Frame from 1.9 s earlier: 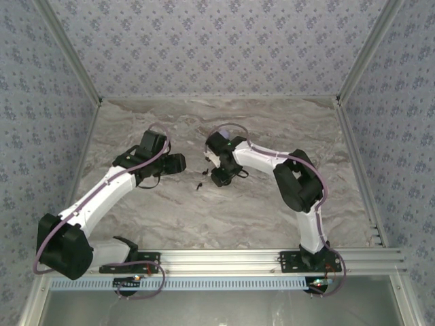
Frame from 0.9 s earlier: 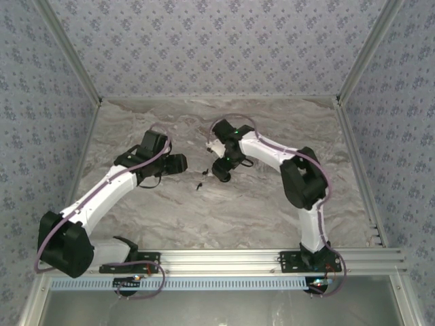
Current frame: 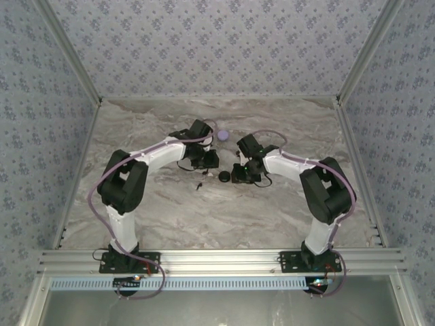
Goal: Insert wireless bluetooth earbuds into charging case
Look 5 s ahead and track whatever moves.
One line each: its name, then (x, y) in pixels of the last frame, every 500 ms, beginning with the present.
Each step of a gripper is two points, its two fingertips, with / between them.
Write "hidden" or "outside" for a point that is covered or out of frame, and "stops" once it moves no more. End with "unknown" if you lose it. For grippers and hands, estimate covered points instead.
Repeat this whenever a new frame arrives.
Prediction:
robot's left gripper: (214, 165)/(217, 165) (217, 170)/(217, 170) (217, 172)/(218, 172) (211, 169)/(215, 169) (211, 171)/(217, 170) (213, 173)/(220, 171) (216, 177)/(223, 175) (220, 176)/(226, 174) (222, 176)/(227, 174) stops
robot's right gripper: (234, 182)/(238, 182) (231, 182)/(235, 182) (230, 178)/(234, 178) (232, 172)/(237, 172) (226, 173)/(231, 174) (226, 173)/(230, 173) (227, 174)/(230, 174) (227, 173)/(230, 174) (228, 173)/(230, 174) stops

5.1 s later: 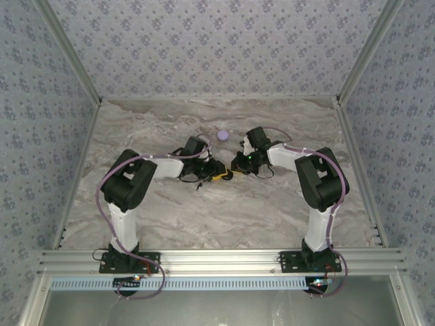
black round charging case: (227, 175) (227, 174) (227, 173) (226, 175) (226, 175) (226, 171) (226, 157) (229, 148) (230, 145) stops
robot's left gripper: (224, 174)/(228, 172) (224, 172)/(227, 170) (224, 171)/(228, 169) (226, 171)/(231, 169) (227, 172)/(230, 170) (226, 168)/(229, 167) (227, 143)/(230, 142) (230, 139)/(232, 139) (232, 138)/(234, 137) (232, 138)/(235, 136) (225, 138)/(231, 136)
robot's right gripper: (230, 171)/(232, 172) (231, 172)/(232, 172) (231, 172)/(232, 172) (230, 176)/(232, 177) (231, 177)/(234, 178) (238, 172)/(243, 174) (236, 158)/(243, 158) (233, 154)/(238, 153) (232, 150)/(235, 148) (233, 148)/(234, 147) (235, 148)/(236, 147)

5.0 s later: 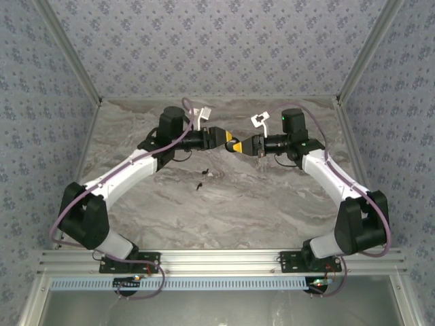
robot's left gripper: (225, 138)/(231, 136) (226, 145)/(232, 145) (231, 146)/(234, 146) (231, 145)/(233, 145) (232, 144)/(234, 144) (232, 145)/(234, 145) (231, 146)/(232, 146) (231, 148)/(233, 148) (231, 150)/(232, 151) stops

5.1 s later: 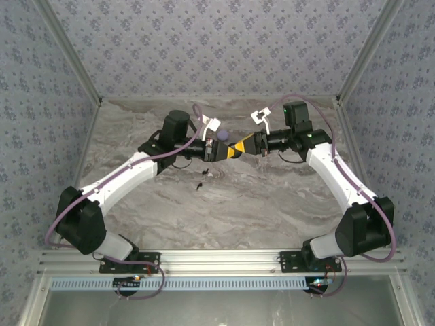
black round charging case: (235, 151) (234, 151) (235, 150) (236, 149) (237, 152) (233, 155) (224, 155) (213, 150) (209, 151) stops
black earbud: (205, 172) (205, 172) (205, 172) (205, 172) hidden hidden hidden hidden (205, 172) (205, 172) (215, 174)
robot's left gripper: (232, 151)/(234, 152) (232, 150)/(236, 151) (232, 149)/(236, 150) (234, 149)/(235, 149) (234, 151)/(235, 152) (233, 155)/(234, 158) (223, 156)/(224, 159) (209, 151)/(211, 153) (207, 153)/(209, 155) stops
robot's right gripper: (237, 147)/(237, 146) (236, 147)/(237, 146) (237, 145)/(238, 144) (238, 144)/(239, 143) (240, 145)/(243, 143) (241, 145)/(245, 143) (246, 147)/(255, 146) (222, 167)/(230, 167) (203, 165)/(207, 165) (200, 170)/(202, 170) (208, 171)/(211, 171)

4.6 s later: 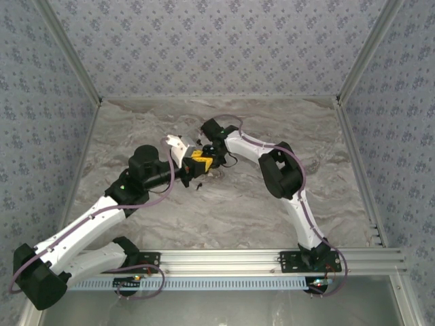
black earbud: (205, 172) (218, 175) (226, 177) (227, 178) (227, 178) (227, 179) stops
robot's right gripper: (200, 171)/(203, 170) (211, 172)/(214, 172) (223, 176)/(227, 175) (227, 167)/(228, 167) (229, 175)/(230, 175) (229, 179)/(231, 179) (225, 185)/(227, 184) (222, 180)/(229, 178) stops

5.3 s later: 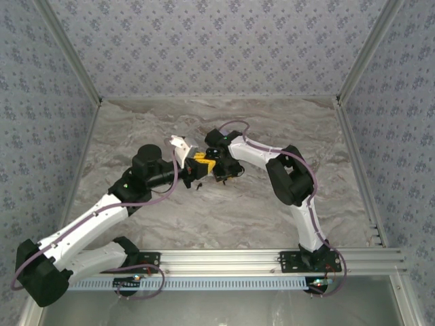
black round charging case: (212, 156) (212, 156) (211, 157) (212, 158) (216, 158) (220, 157) (223, 155) (225, 155) (226, 153) (225, 148) (225, 146)
black earbud: (224, 181) (227, 181) (229, 180) (237, 177) (242, 167) (242, 154) (238, 145) (233, 144) (228, 145) (224, 145) (223, 144)
robot's left gripper: (210, 158)/(212, 160) (210, 158)/(211, 161) (209, 158)/(211, 160) (210, 161)/(212, 162) (216, 161)/(219, 162) (221, 161)/(223, 162) (223, 155)/(225, 157) (225, 156)/(226, 157) (225, 153)/(227, 155) (225, 149)/(227, 150) (224, 146)/(226, 148)
robot's right gripper: (220, 181)/(227, 180) (222, 181)/(226, 180) (224, 180)/(228, 179) (236, 176)/(240, 176) (244, 165)/(247, 166) (242, 151)/(245, 152) (237, 142)/(240, 143) (231, 139)/(235, 139) (225, 142)/(228, 142) stops

